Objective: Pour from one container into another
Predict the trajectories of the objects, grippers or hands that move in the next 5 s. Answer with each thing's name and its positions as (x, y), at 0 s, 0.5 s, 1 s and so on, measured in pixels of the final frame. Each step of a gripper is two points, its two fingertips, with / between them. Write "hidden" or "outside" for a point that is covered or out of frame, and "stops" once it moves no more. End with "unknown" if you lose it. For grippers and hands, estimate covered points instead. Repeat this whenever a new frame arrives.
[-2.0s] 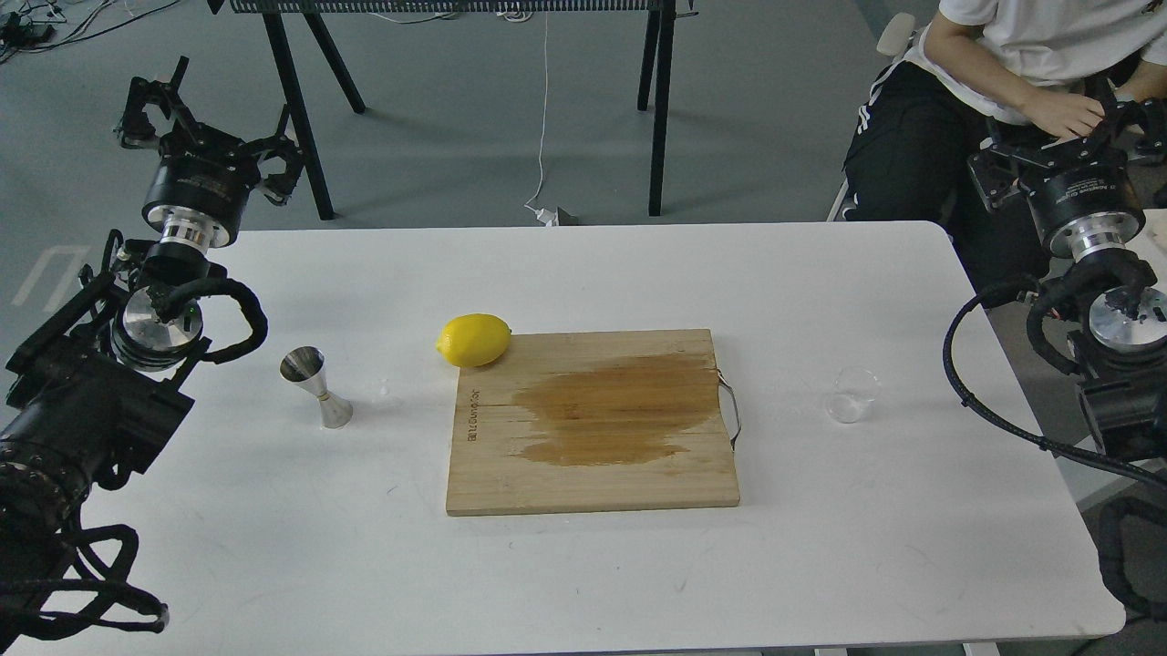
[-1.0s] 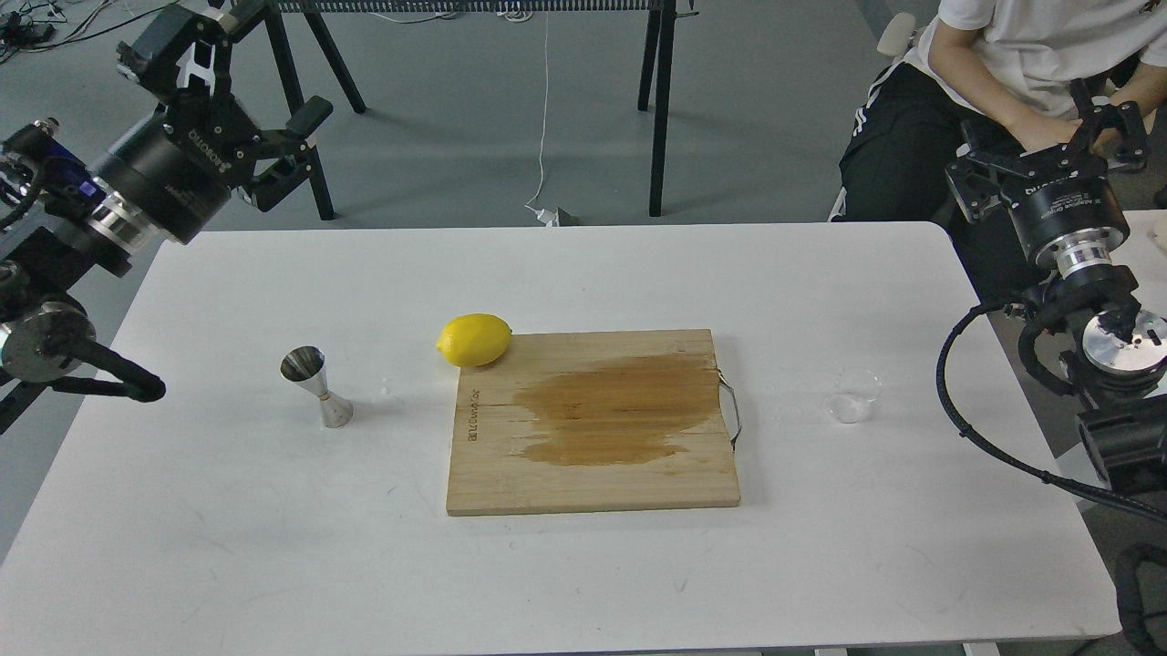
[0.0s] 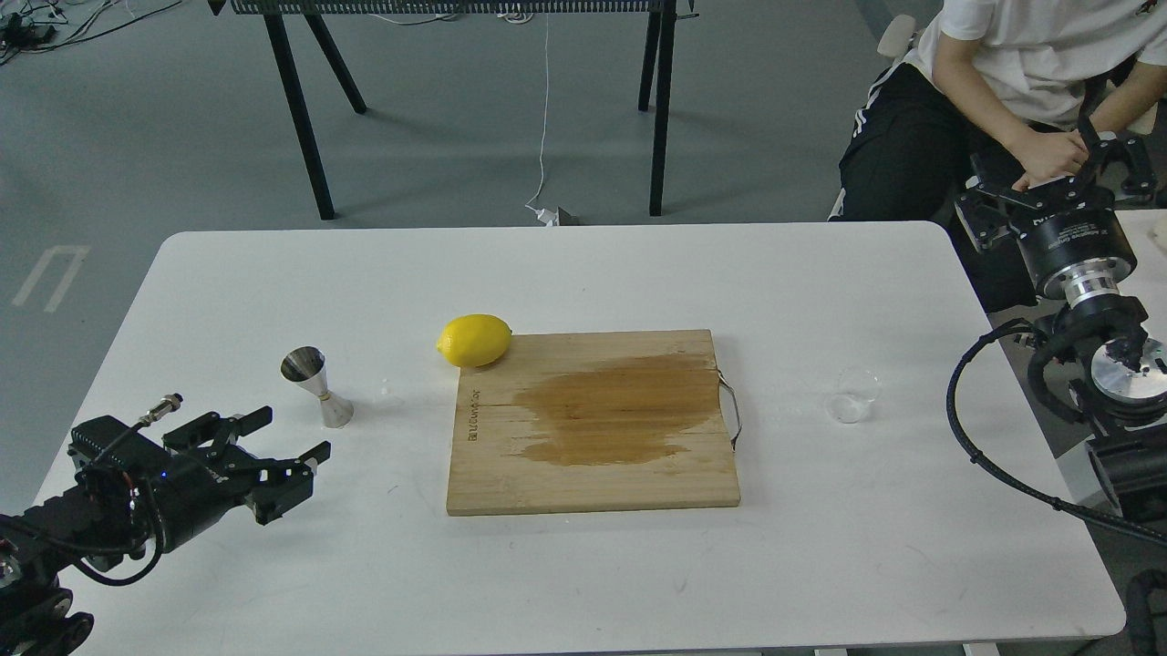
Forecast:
steel jigger: (317, 388) (317, 388) (317, 388) (314, 385) (325, 305) (500, 235) (595, 338) (599, 358) (607, 372) (611, 379) (609, 383)
robot's left gripper: (330, 448)/(277, 413) (350, 411)/(297, 388) (344, 396)/(319, 386) (333, 386)/(329, 384) (358, 283)/(353, 281) (546, 245)/(540, 240) (611, 344)/(606, 339) (621, 372)/(613, 366) (625, 387)/(611, 376) (635, 397)/(600, 368) (618, 404)/(578, 369)
robot's right gripper: (1082, 117)/(982, 151) (1106, 112)/(1002, 148) (1107, 114)/(1003, 150) (1104, 121)/(1001, 156) (1122, 123)/(1018, 159) outside/(1067, 176) stops

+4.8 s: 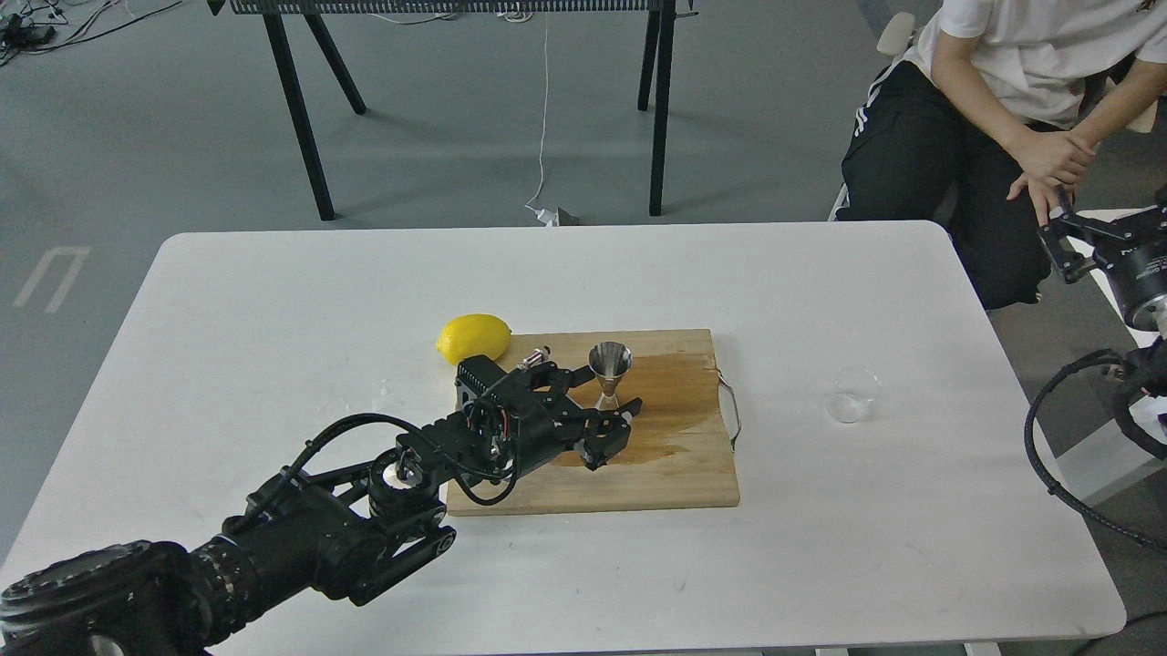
robot's left gripper: (639, 408)/(598, 373) (564, 423)/(523, 386) (494, 315)/(444, 272) (343, 65)/(342, 119) (203, 9)/(280, 82) (168, 12)/(255, 80) (159, 6)/(248, 75) (157, 13)/(247, 81) (144, 6)/(237, 73) stops
robot's right gripper: outside/(1069, 181) outside/(1071, 186) outside/(1118, 193) outside/(1153, 211) (1112, 313)/(1017, 337) (1006, 398)/(925, 409) (935, 414)/(861, 427) (916, 407)/(848, 417) (900, 393)/(835, 402) (892, 393)/(829, 403) (877, 384)/(821, 394)

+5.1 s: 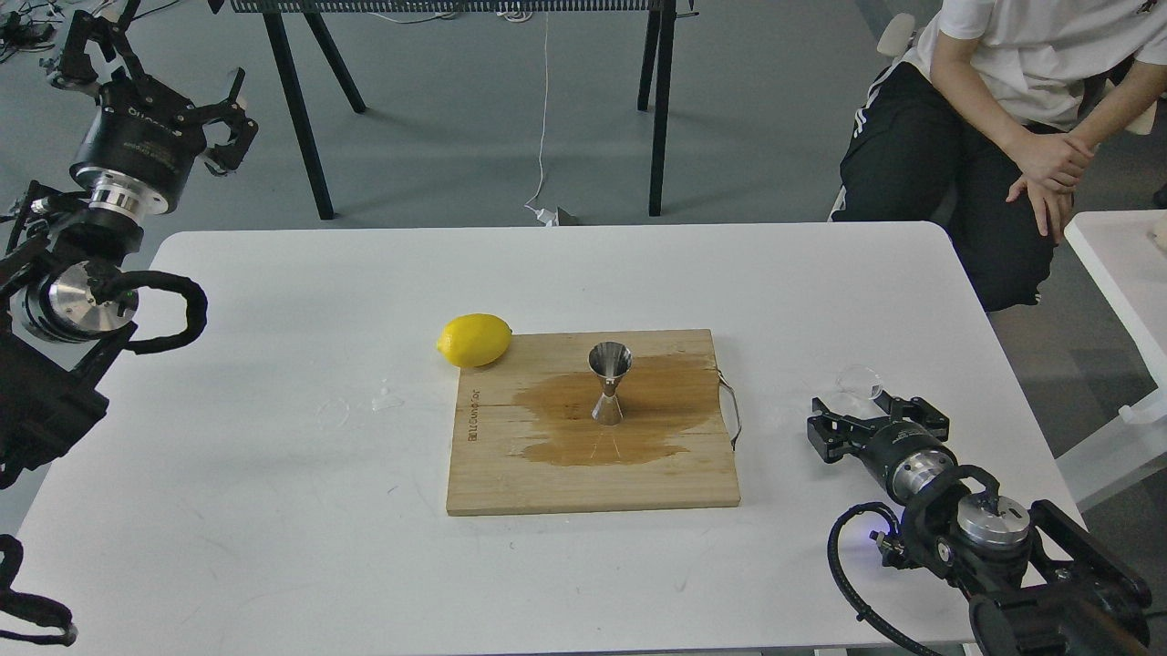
small clear glass cup: (853, 395) (851, 391) (840, 374) (816, 333) (743, 288) (665, 293) (642, 301) (636, 308) (623, 317) stops
robot's left gripper: (136, 4)/(231, 71) (132, 3)/(227, 70) (132, 3)/(227, 70) outside/(214, 66) (115, 1)/(212, 69) (115, 9)/(211, 76) stops
robot's right gripper: (876, 388)/(821, 396) (866, 383)/(828, 388) (848, 380)/(831, 383) (820, 318)/(805, 324) (747, 270)/(734, 281) (666, 272)/(655, 286) (644, 277)/(636, 291) (635, 283)/(630, 298) (623, 291)/(620, 306) stops

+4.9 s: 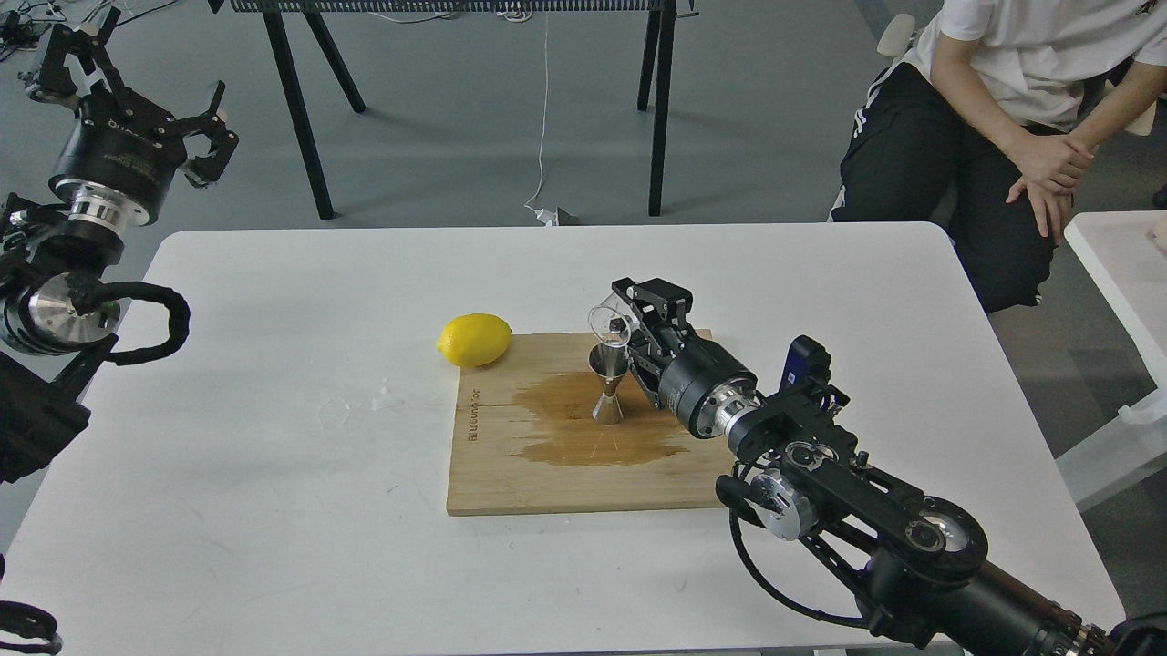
small clear glass cup: (616, 319) (618, 315) (614, 315) (615, 314) (613, 313) (610, 312) (626, 307) (647, 286) (728, 284) (826, 337) (864, 375)
robot's right gripper: (615, 292)/(615, 305) (619, 288)/(619, 301) (611, 288)/(613, 300) (611, 288)/(614, 300) (606, 291)/(611, 302) (605, 284)/(610, 294) (617, 286)/(624, 294) (632, 268)/(635, 280) (735, 231)/(725, 247) (834, 335)/(819, 342) (884, 380)/(868, 383)

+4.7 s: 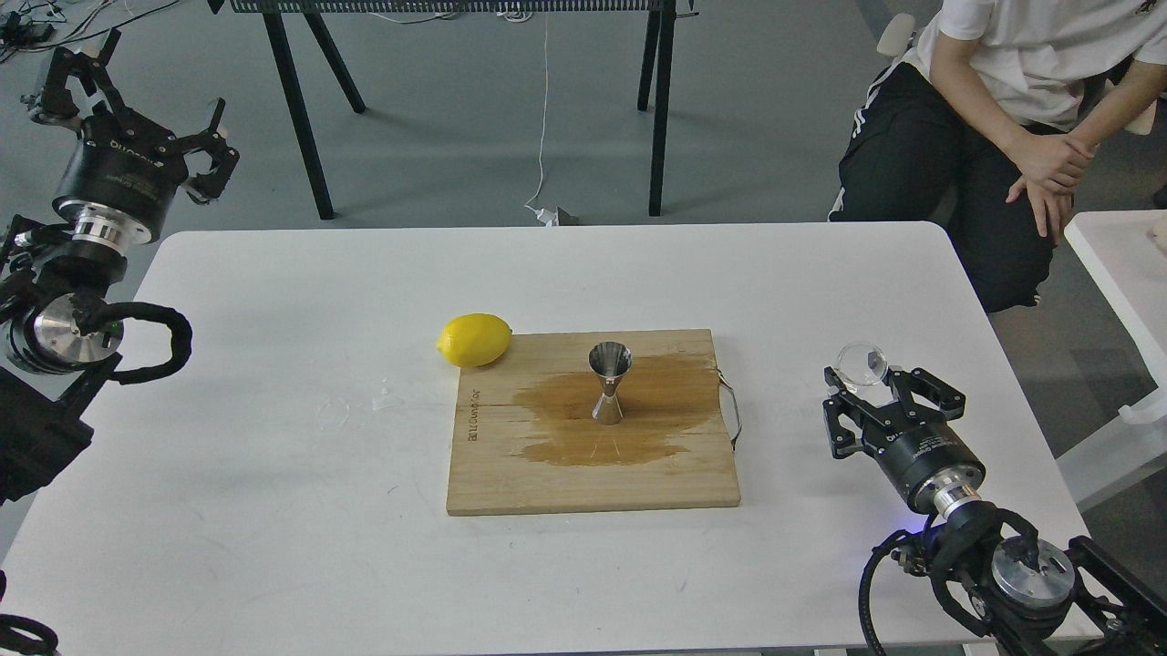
small clear glass cup: (859, 370) (868, 379) (876, 388) (861, 391) (857, 391) (853, 391) (850, 390) (854, 390) (859, 389) (858, 387) (862, 398)
robot's right gripper: (867, 359)/(851, 364) (870, 375)/(855, 378) (879, 379)/(862, 382) (871, 380)/(844, 384) (881, 385)/(836, 391) (873, 374)/(828, 381) (878, 389)/(824, 395) (879, 390)/(824, 397) (883, 385)/(832, 389) (876, 377)/(834, 381) (888, 389)/(828, 394)

